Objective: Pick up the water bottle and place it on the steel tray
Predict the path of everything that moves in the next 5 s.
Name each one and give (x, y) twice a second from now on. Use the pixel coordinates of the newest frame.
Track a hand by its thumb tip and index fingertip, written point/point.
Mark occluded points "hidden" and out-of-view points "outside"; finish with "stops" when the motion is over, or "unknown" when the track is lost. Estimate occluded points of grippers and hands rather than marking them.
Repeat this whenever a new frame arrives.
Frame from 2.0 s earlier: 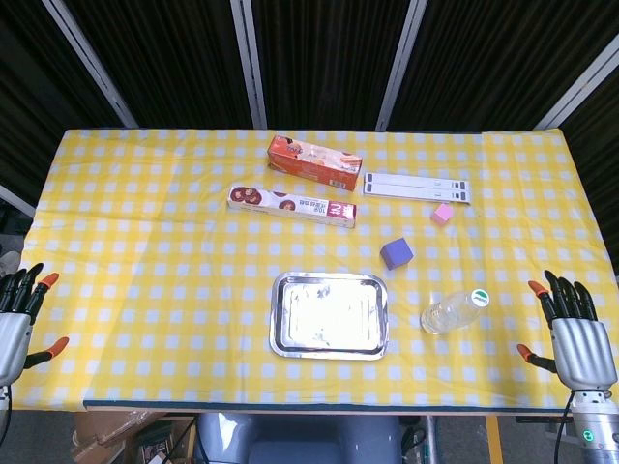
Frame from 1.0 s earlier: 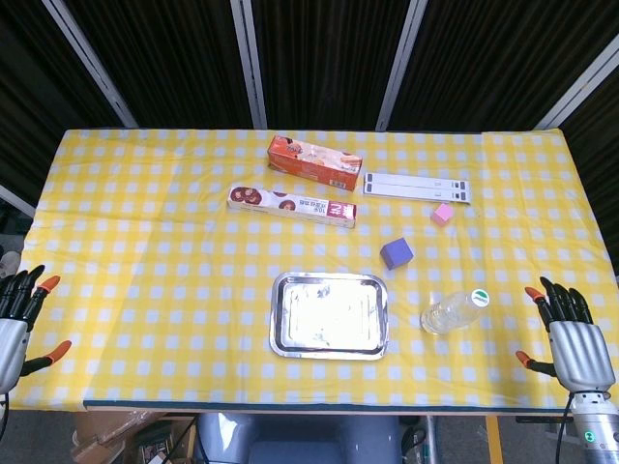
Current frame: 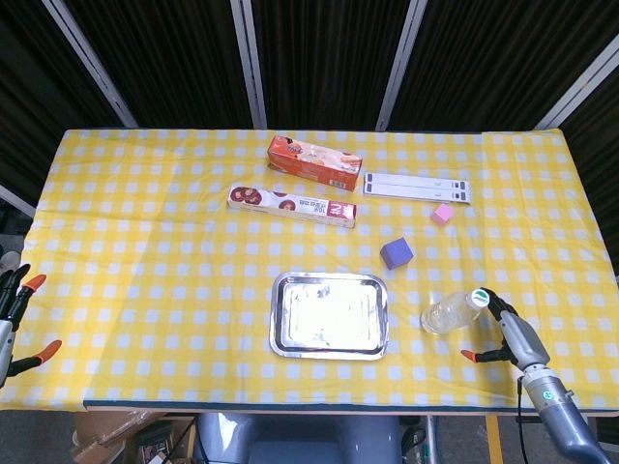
clear plastic water bottle: (452, 312) (445, 312) (434, 312) (437, 306) (398, 311) (377, 300) (367, 288) (366, 309) (371, 310) (381, 304) (347, 330)
right robot hand: (461, 352)/(471, 293) (424, 341)/(435, 286) (412, 321)/(418, 303) (410, 314)/(416, 298) (372, 322)/(378, 299) (350, 314)/(356, 287) (335, 305)/(340, 273) (340, 326)/(345, 301) (341, 325)/(345, 295) (348, 319)/(353, 285) (320, 349)/(324, 321)

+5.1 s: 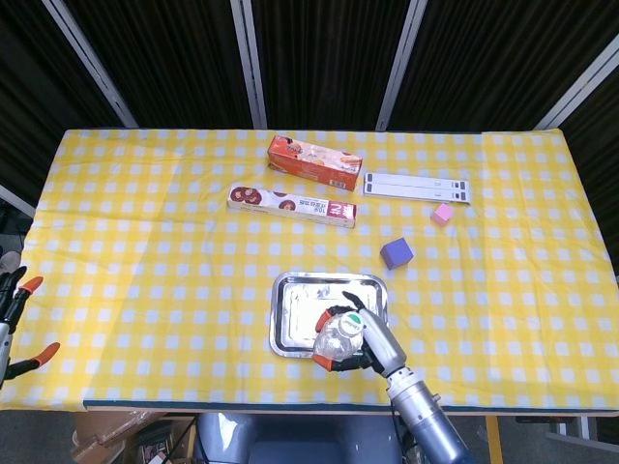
clear plastic water bottle: (339, 336) (435, 307) (480, 290) (375, 316) (364, 316) (449, 298) (451, 303) (363, 313) (344, 315) (345, 315) (344, 320)
right robot hand: (313, 356)/(317, 330) (405, 318)/(413, 297) (448, 298)/(457, 279) (347, 330)/(353, 306) (338, 330)/(344, 306) (419, 307)/(427, 287) (421, 313)/(429, 294) (339, 326)/(345, 305) (320, 325)/(327, 305) (322, 325)/(329, 305) (322, 333)/(330, 309)

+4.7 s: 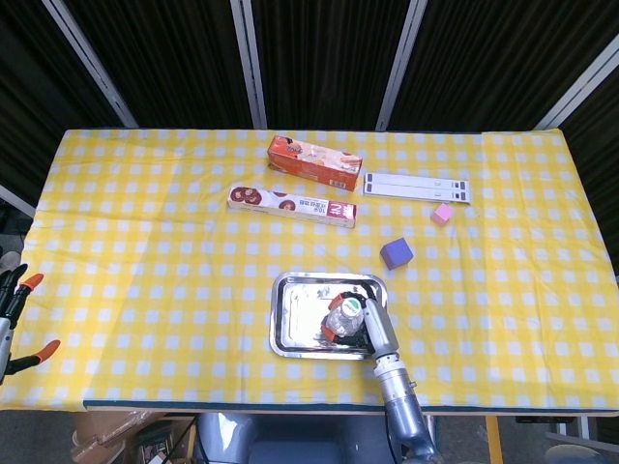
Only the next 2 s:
clear plastic water bottle: (344, 318) (344, 322) (344, 326) (350, 325) (355, 325)
right robot hand: (323, 329)/(330, 307) (321, 336)/(330, 310) (323, 347)/(337, 282) (401, 369)/(405, 299) (463, 386)/(459, 313)

